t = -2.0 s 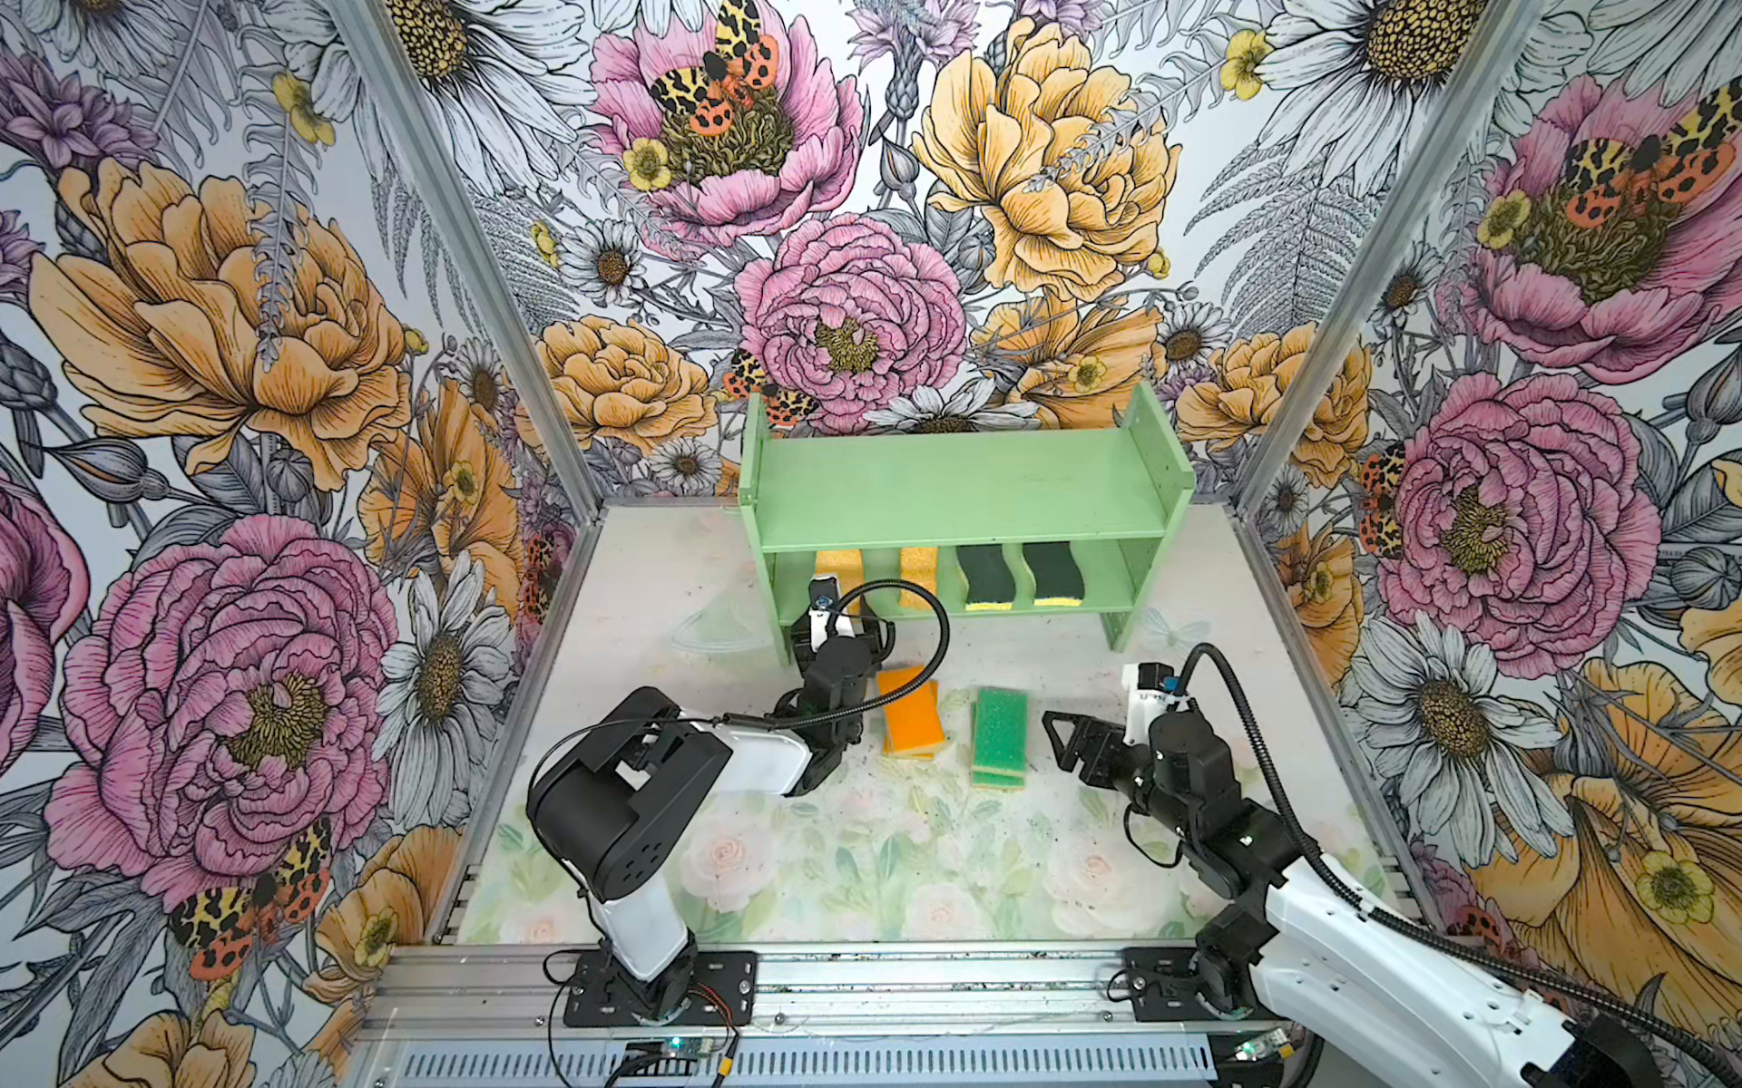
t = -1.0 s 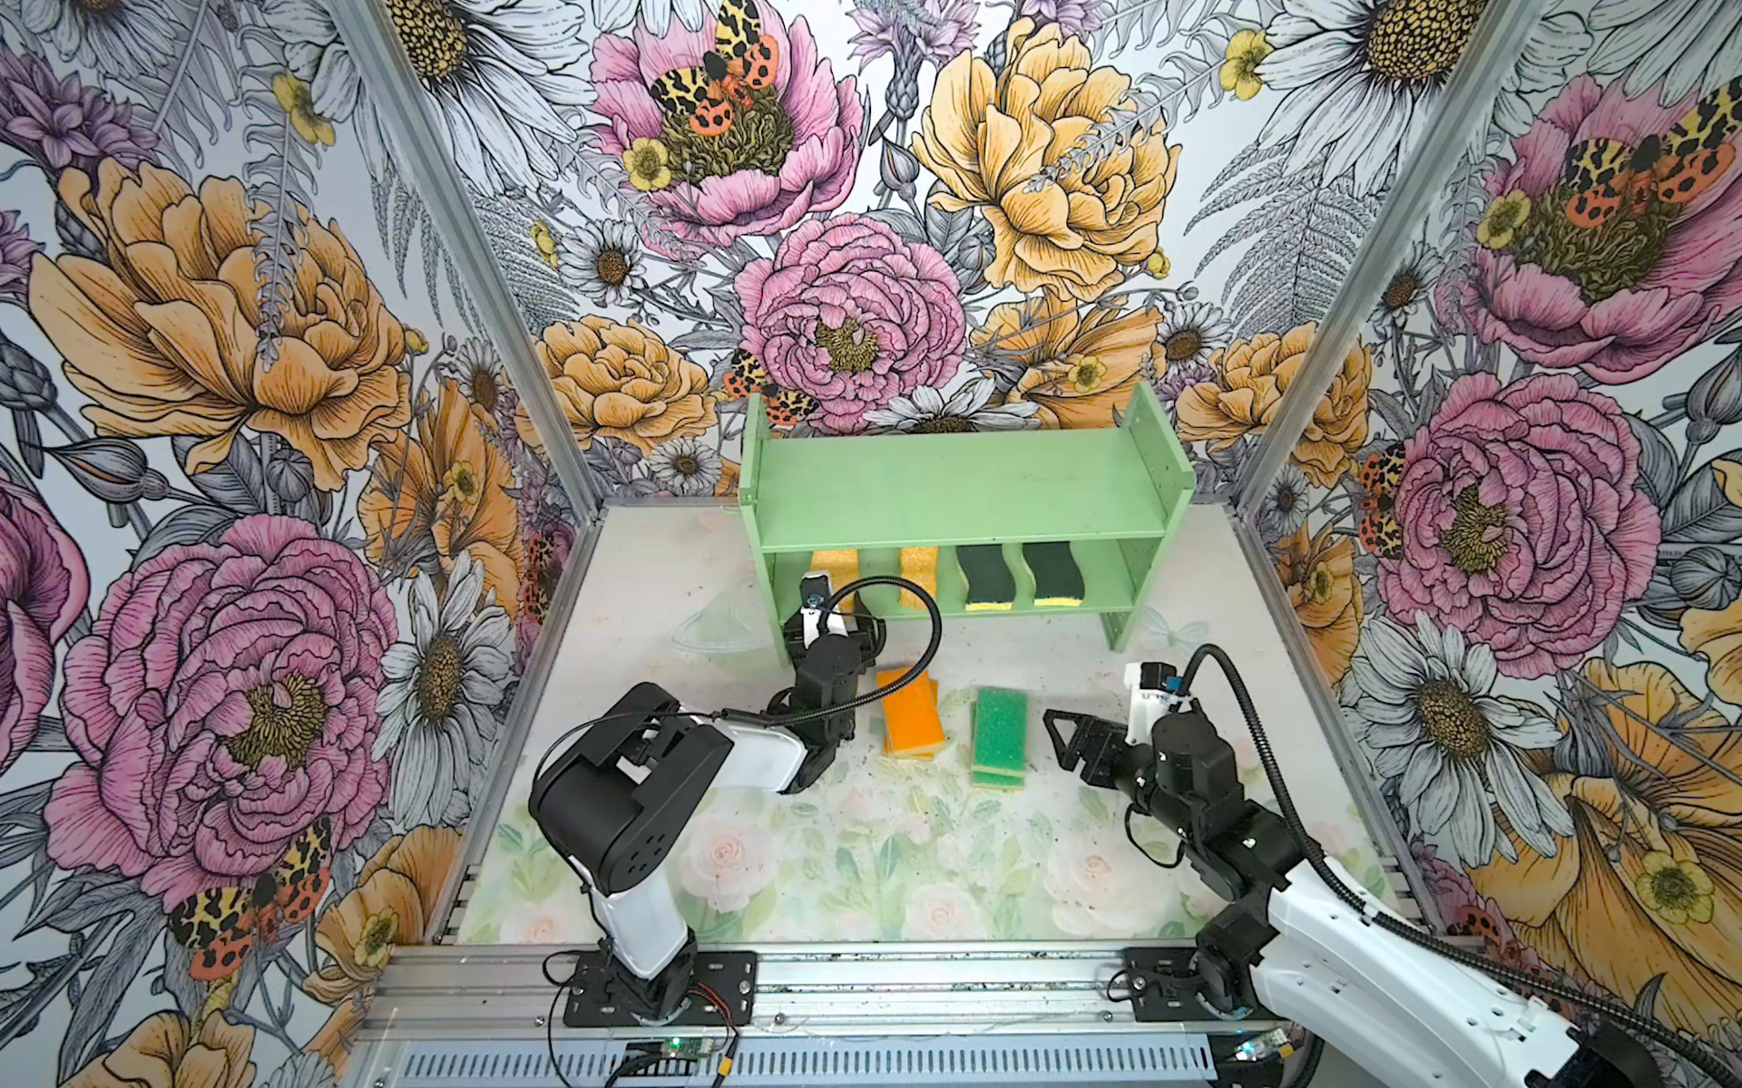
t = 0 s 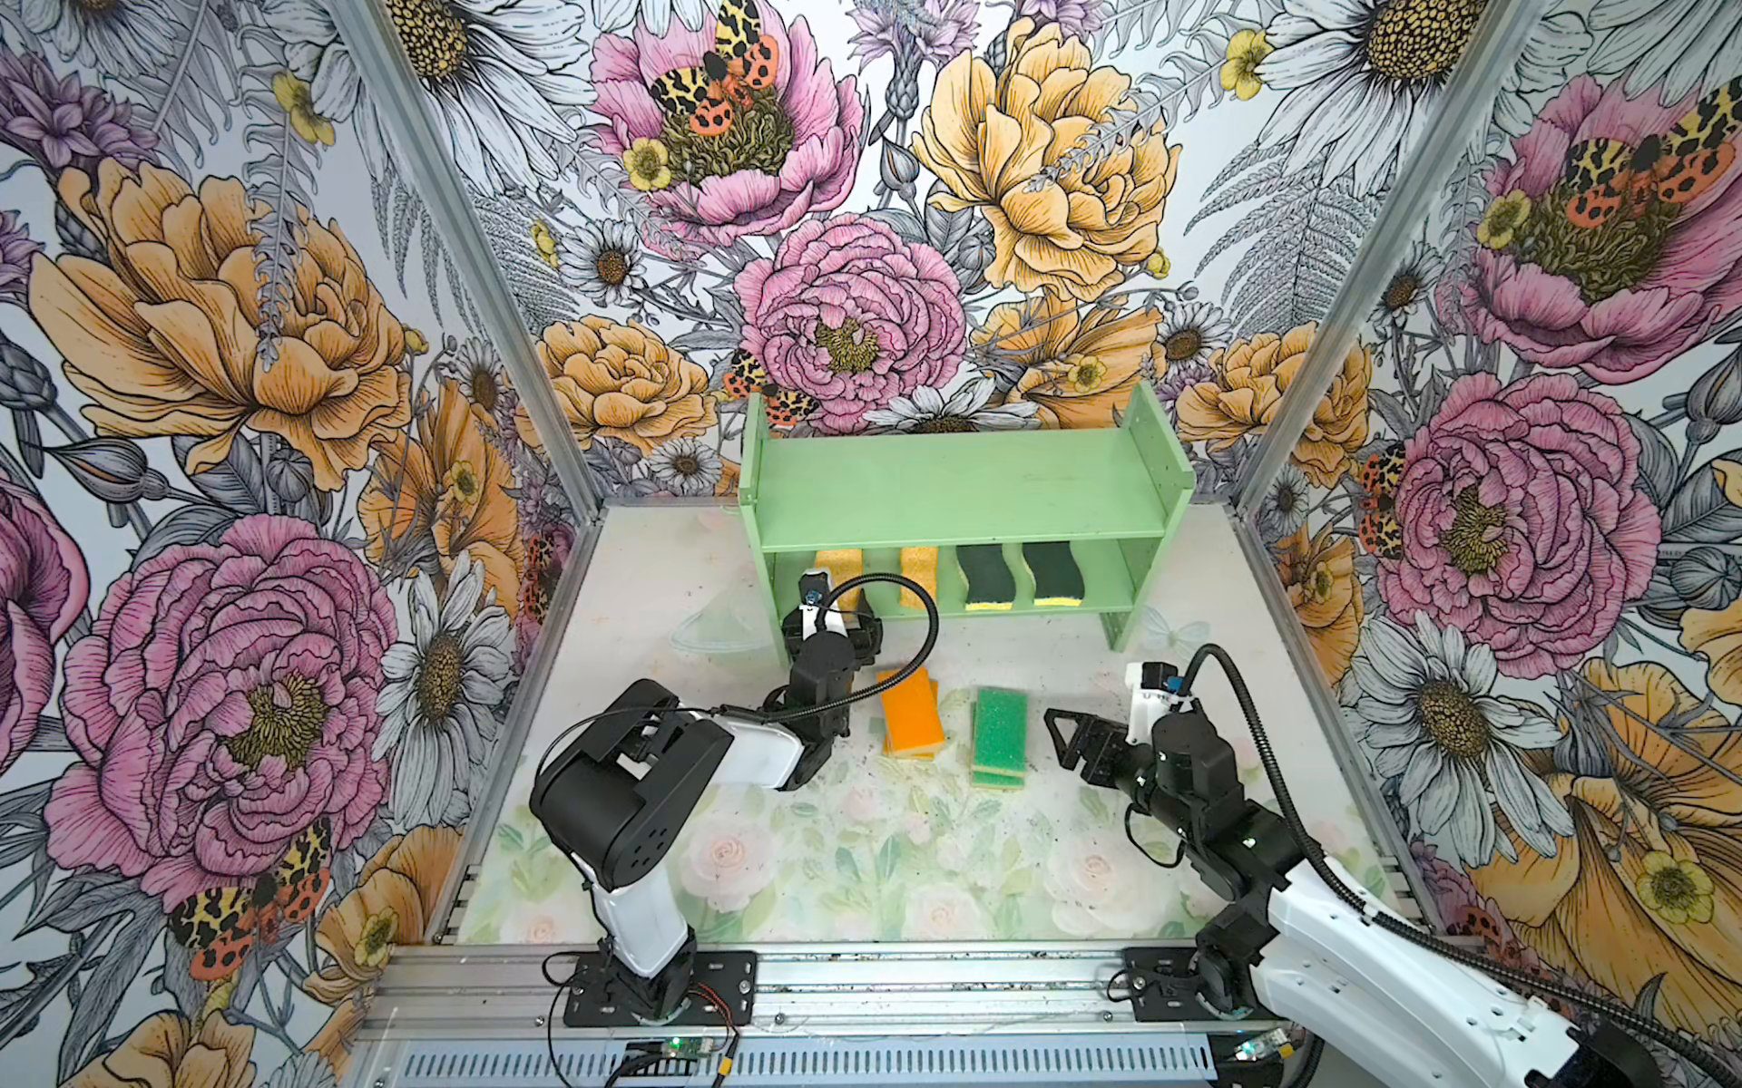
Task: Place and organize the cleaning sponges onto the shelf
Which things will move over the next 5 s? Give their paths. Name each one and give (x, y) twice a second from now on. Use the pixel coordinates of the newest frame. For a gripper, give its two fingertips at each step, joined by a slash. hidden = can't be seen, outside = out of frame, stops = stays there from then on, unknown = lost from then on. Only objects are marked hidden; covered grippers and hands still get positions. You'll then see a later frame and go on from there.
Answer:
robot's left gripper: (813, 598)/(863, 593) (811, 600)/(862, 595) (812, 608)/(865, 603) (804, 619)/(860, 612) (800, 619)/(864, 612) (782, 628)/(853, 620) (714, 635)/(788, 619) (773, 663)/(840, 662) (816, 680)/(872, 688) (866, 693)/(909, 714) (851, 702)/(898, 720)

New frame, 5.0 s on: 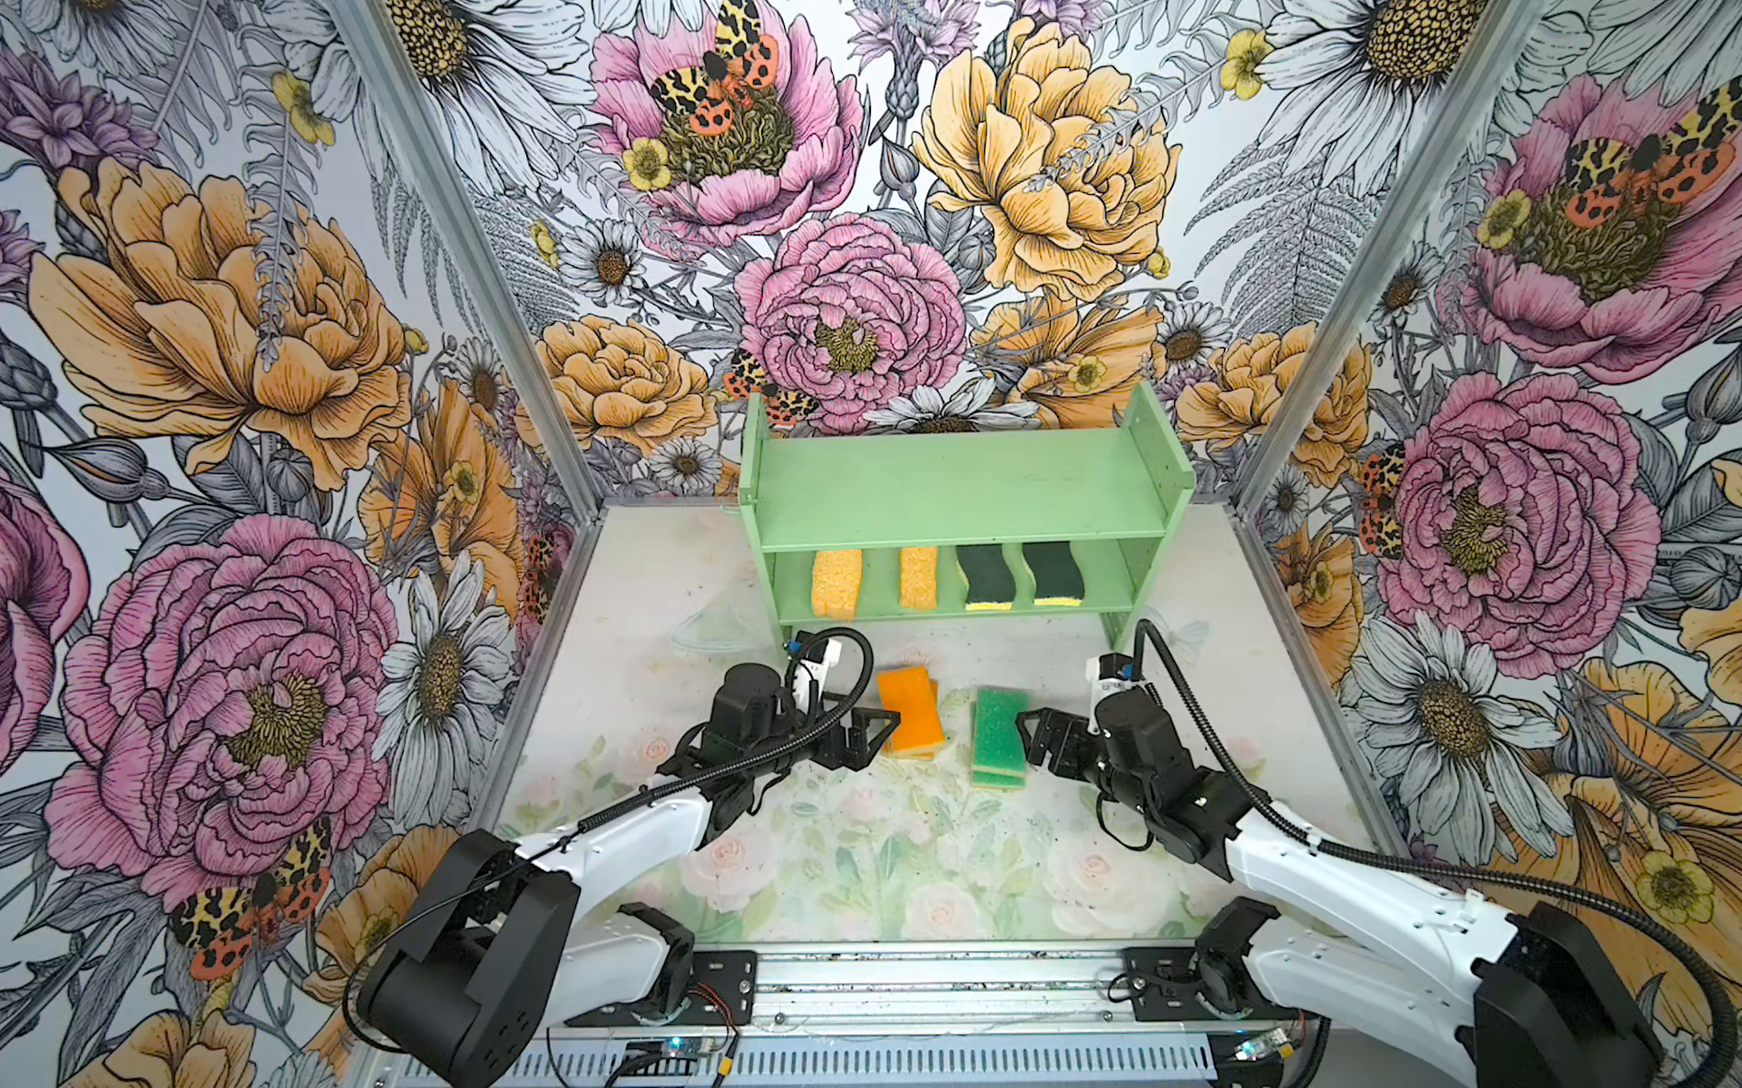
green scouring sponge: (999, 732) (999, 732) (999, 732) (999, 732) (999, 732) (998, 732) (996, 732) (994, 731) (998, 724) (1013, 710) (1037, 647)
robot's right gripper: (1018, 719)/(1070, 732) (993, 722)/(1055, 736) (968, 722)/(1033, 732) (973, 731)/(1038, 738) (973, 737)/(1034, 743) (969, 738)/(1030, 743) (973, 742)/(1028, 746) (978, 742)/(1023, 744) (977, 734)/(1020, 734) (992, 725)/(1033, 722) (1020, 671)/(1061, 662)

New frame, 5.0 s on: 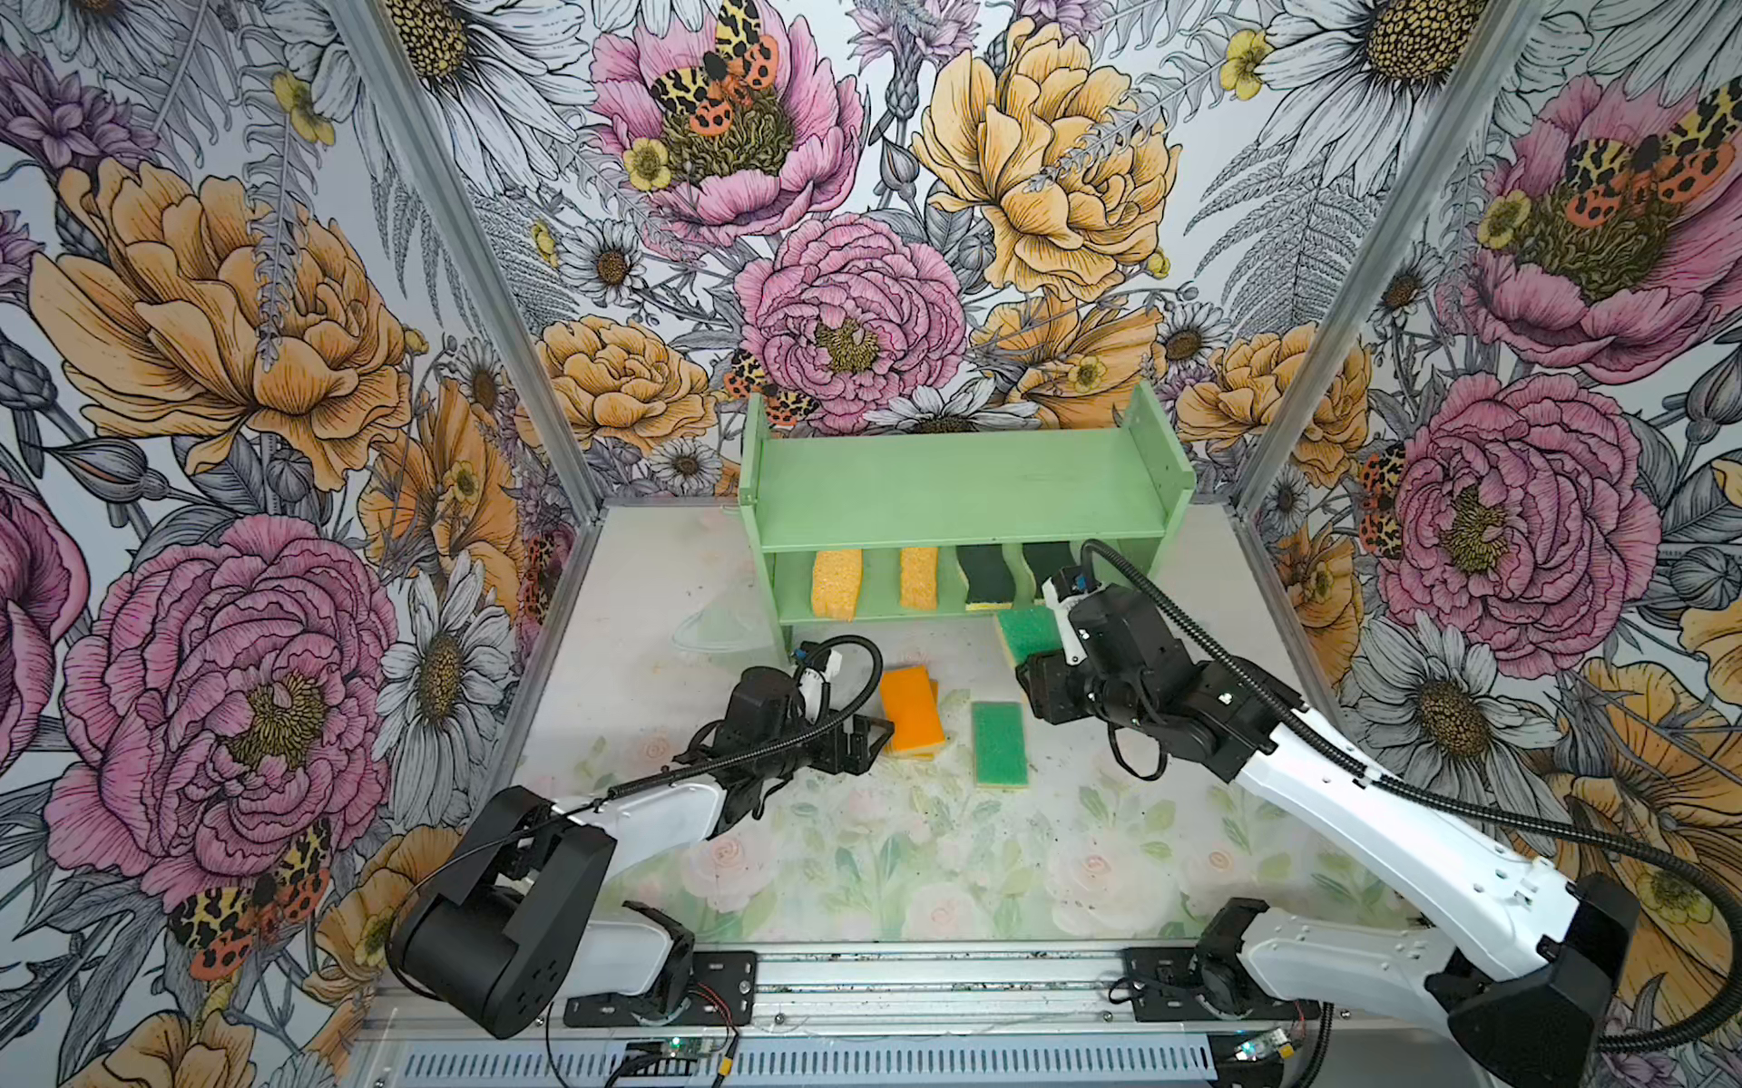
green scouring sponge: (1037, 647) (1113, 520) (1102, 494) (1091, 468) (1089, 467) (1090, 477) stops
robot's right gripper: (1020, 671)/(1061, 662) (1095, 549)/(1140, 540) (1105, 479)/(1151, 469) (1083, 473)/(1125, 466) (1072, 479)/(1117, 474) (1073, 490)/(1121, 485) (1072, 492)/(1127, 487) (1072, 488)/(1135, 483) (1102, 471)/(1173, 468) (1103, 560)/(1176, 558) (1068, 667)/(1136, 667)

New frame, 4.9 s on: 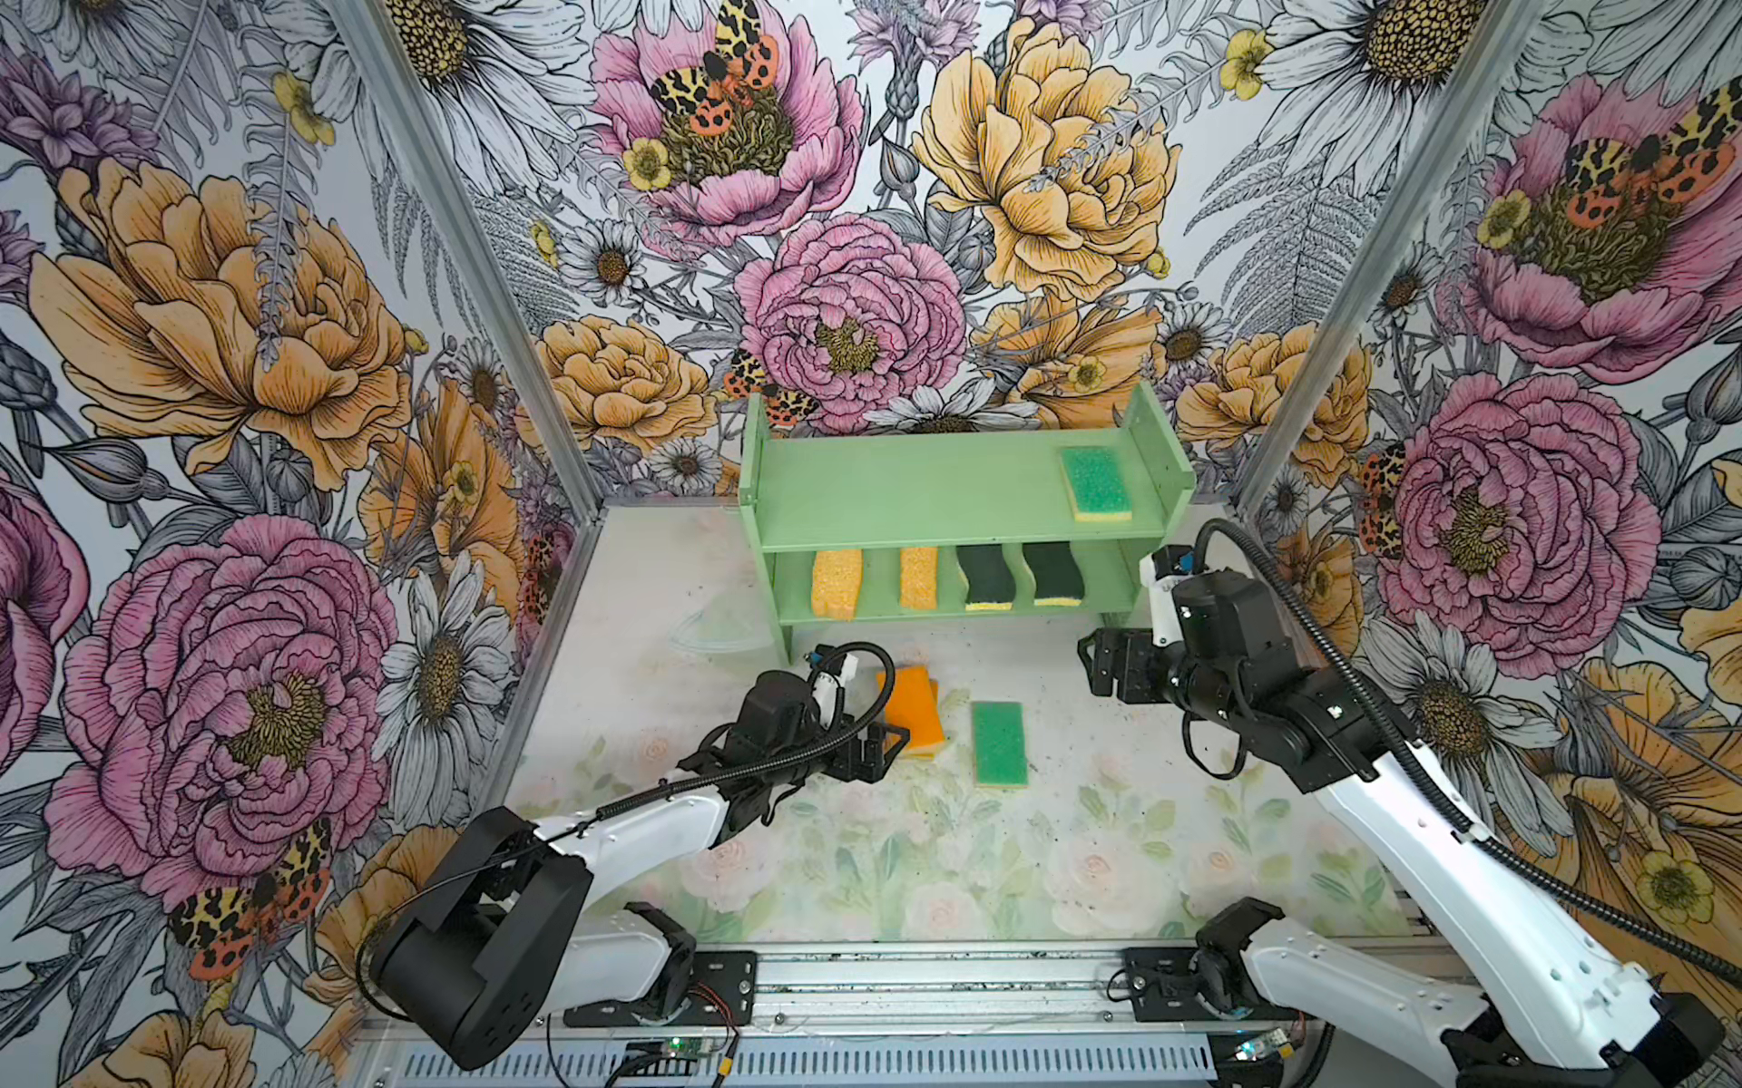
robot's right gripper: (1080, 647)/(1149, 647) (1029, 708)/(1095, 707) (1000, 731)/(1067, 734) (980, 750)/(1046, 751) (969, 756)/(1038, 756) (960, 761)/(1027, 758) (964, 762)/(1030, 760) (965, 760)/(1028, 760) (969, 763)/(1029, 761) (981, 764)/(1027, 762) (999, 773)/(1033, 771)

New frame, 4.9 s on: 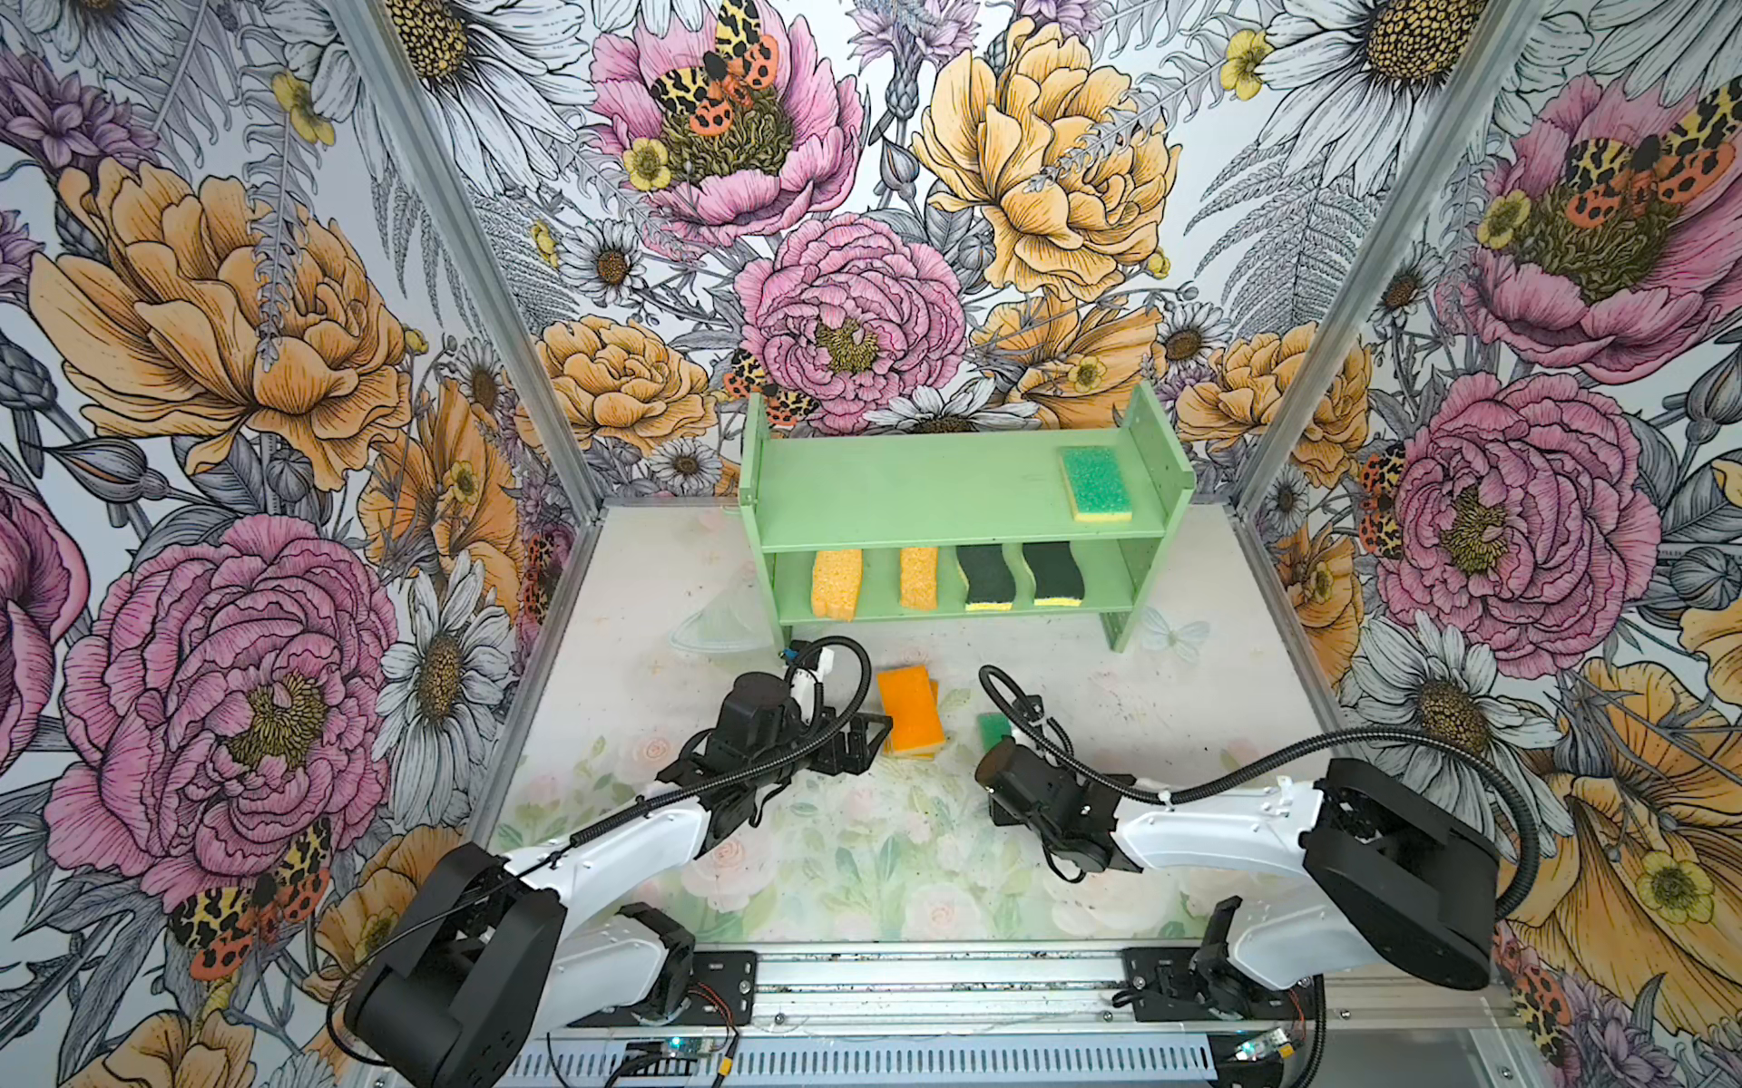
green scouring sponge: (1007, 748) (1018, 721) (1045, 640) (1077, 536) (1060, 461) (1030, 454) (1025, 465) (1028, 472) stops
robot's right gripper: (993, 773)/(1030, 771) (1007, 741)/(1037, 738) (1016, 692)/(1043, 686) (1077, 561)/(1108, 558) (1059, 470)/(1090, 470) (1017, 474)/(1047, 475) (1014, 479)/(1046, 481) (1016, 483)/(1049, 485) stops

